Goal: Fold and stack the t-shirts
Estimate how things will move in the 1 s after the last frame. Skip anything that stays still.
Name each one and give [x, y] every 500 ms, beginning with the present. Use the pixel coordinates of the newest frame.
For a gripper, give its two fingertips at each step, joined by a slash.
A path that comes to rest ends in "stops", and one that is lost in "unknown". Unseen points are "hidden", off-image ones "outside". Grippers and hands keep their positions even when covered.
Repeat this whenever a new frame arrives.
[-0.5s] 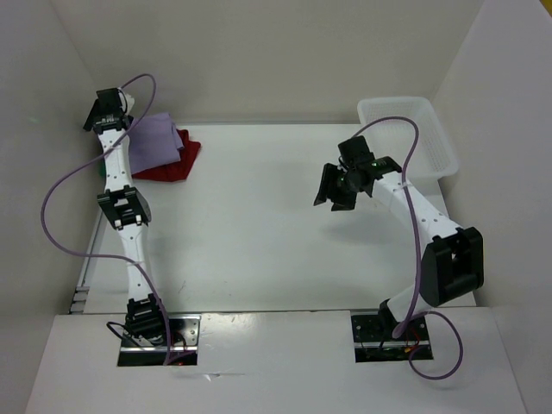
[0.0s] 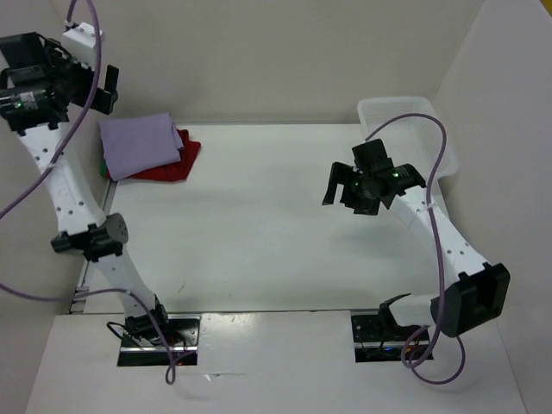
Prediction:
robot's left gripper: [82, 80]/[116, 95] [188, 218]/[202, 240] [193, 220]/[205, 246]
robot's right gripper: [325, 203]/[353, 210] [335, 210]/[363, 217] [334, 222]/[361, 230]

